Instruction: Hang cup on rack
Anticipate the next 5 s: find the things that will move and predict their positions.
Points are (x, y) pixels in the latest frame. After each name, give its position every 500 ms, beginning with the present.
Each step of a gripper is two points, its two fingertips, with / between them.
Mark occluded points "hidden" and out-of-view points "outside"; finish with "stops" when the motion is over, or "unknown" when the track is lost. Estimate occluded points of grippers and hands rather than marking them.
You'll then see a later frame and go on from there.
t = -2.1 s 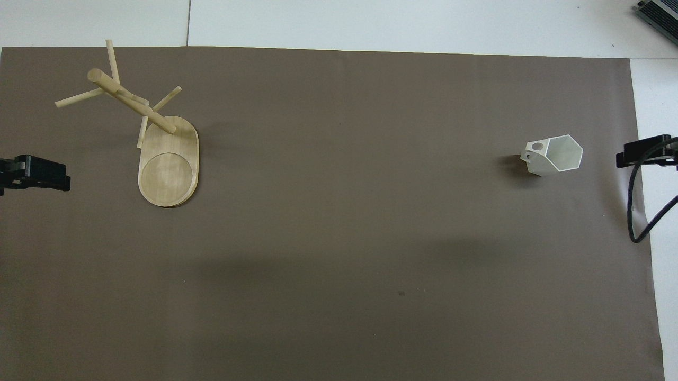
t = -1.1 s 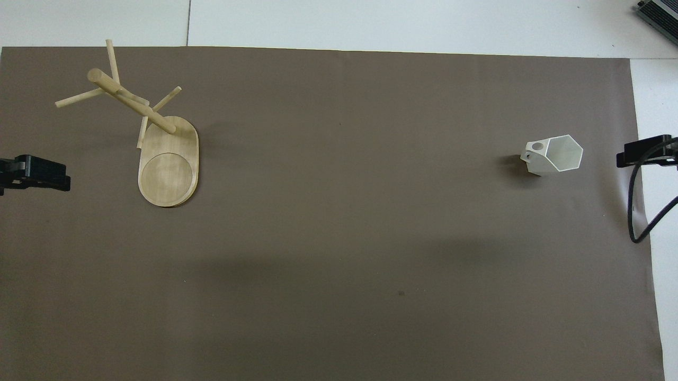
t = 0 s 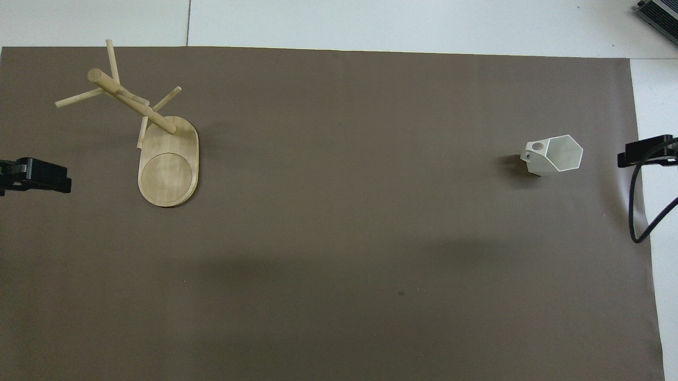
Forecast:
robot's right gripper: (677, 165)/(622, 161) (677, 165)/(622, 161) (677, 165)/(622, 161) (677, 165)/(623, 161) (677, 165)/(623, 161) (675, 164)/(621, 160) (663, 164)/(612, 159) (650, 167)/(602, 161) (637, 169)/(594, 161) (628, 154)/(586, 147) (616, 154)/(576, 147)

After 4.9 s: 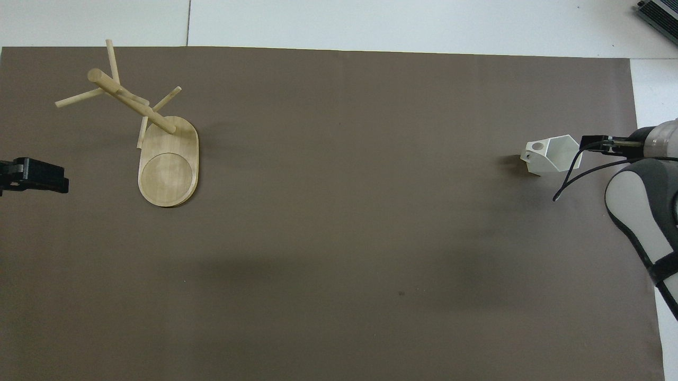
white faceted cup: (553, 155) (553, 155) (553, 155) (554, 155) (557, 156) (559, 158) (557, 160) (550, 166) (532, 165) (502, 160) (457, 163)
robot's left gripper: (61, 185)/outside (61, 185)/outside (61, 185)/outside (61, 185)/outside (61, 185)/outside (61, 185)/outside (61, 185)/outside (64, 193)/(2, 197) (84, 238)/(22, 248) (147, 253)/(94, 289) (199, 222)/(180, 281)
robot's right gripper: (618, 153)/(578, 146) (608, 159)/(568, 152) (602, 160)/(563, 154) (594, 160)/(567, 155) (581, 157)/(577, 157) (580, 157)/(578, 156) (579, 160)/(578, 160) (572, 165)/(570, 164) (557, 163)/(555, 163) (540, 155)/(538, 155) (474, 156)/(473, 156)

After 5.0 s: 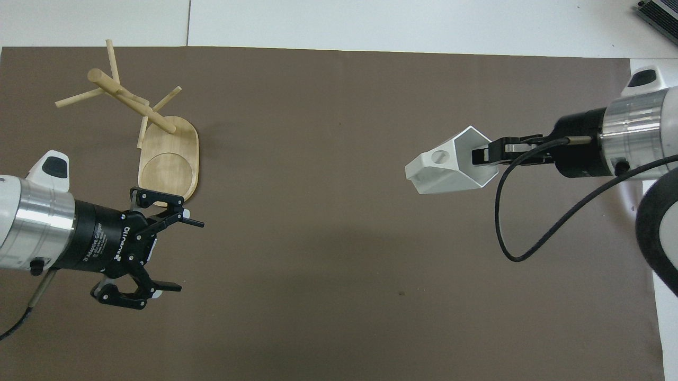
white faceted cup: (454, 163) (379, 182) (335, 178) (293, 186) (285, 185) (285, 185) (285, 185) (285, 186) (282, 188) (259, 192) (218, 181)
robot's left gripper: (199, 220)/(182, 280) (209, 179)/(215, 238) (234, 173)/(243, 231) (254, 170)/(265, 229) (260, 170)/(270, 230) (264, 167)/(275, 226) (271, 168)/(282, 222) (275, 173)/(284, 217) (273, 173)/(283, 217) (248, 181)/(255, 222) (202, 177)/(213, 214)
robot's right gripper: (472, 157)/(470, 157) (409, 170)/(407, 170) (366, 173)/(364, 172) (331, 178)/(329, 178) (327, 179)/(325, 178) (327, 179)/(325, 178) (327, 179)/(325, 178) (327, 178)/(325, 178) (334, 180)/(318, 176) (353, 184)/(310, 172) (353, 183)/(310, 171)

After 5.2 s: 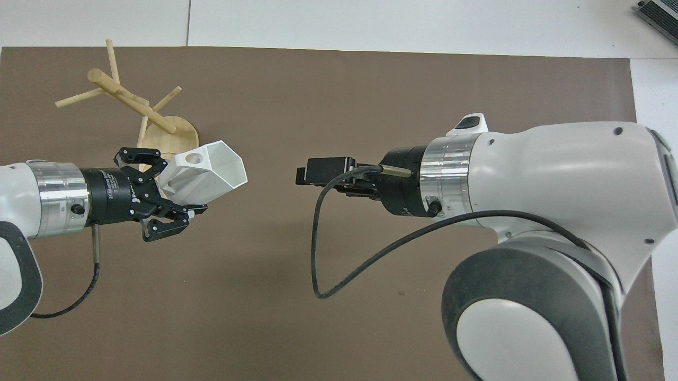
white faceted cup: (204, 175) (190, 145) (185, 129) (181, 119) (178, 110) (177, 108) (173, 104) (167, 103) (159, 102) (156, 105) (153, 107)
robot's left gripper: (185, 170)/(201, 204) (174, 150)/(197, 175) (167, 135)/(194, 155) (161, 126)/(189, 144) (162, 120)/(190, 137) (159, 117)/(188, 132) (156, 117)/(185, 131) (149, 115)/(178, 127) (148, 116)/(178, 126) (144, 115)/(174, 124) (129, 110)/(169, 121)
robot's right gripper: (354, 182)/(312, 170) (380, 171)/(336, 161) (423, 151)/(382, 137) (470, 132)/(432, 117) (515, 122)/(472, 114) (553, 113)/(508, 114) (577, 120)/(531, 125) (596, 134)/(549, 143) (617, 159)/(571, 168) (641, 175)/(592, 184) (657, 175)/(605, 184)

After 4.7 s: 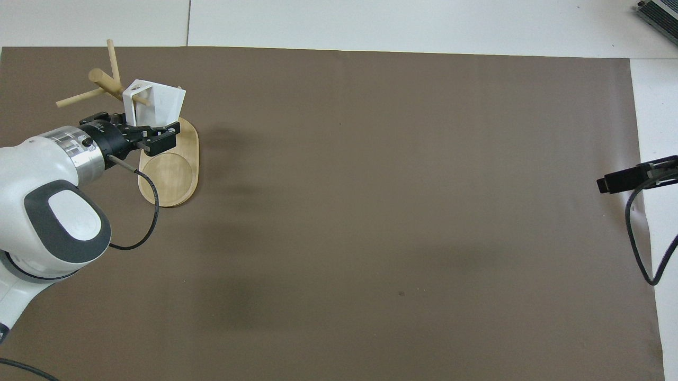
robot's left gripper: (135, 114)/(175, 125) (126, 112)/(166, 126) (90, 120)/(132, 141) (59, 124)/(100, 159) (40, 122)/(57, 176) (44, 129)/(25, 180) (60, 144)/(22, 181) (66, 170)/(9, 184) (60, 191)/outside (66, 186)/(0, 187) (67, 188)/(2, 189)
robot's right gripper: (653, 175)/(602, 184) (655, 178)/(602, 180) (656, 178)/(601, 176) (664, 177)/(610, 175) (670, 178)/(618, 175) (673, 174)/(621, 175) outside/(626, 178) outside/(625, 172) stops

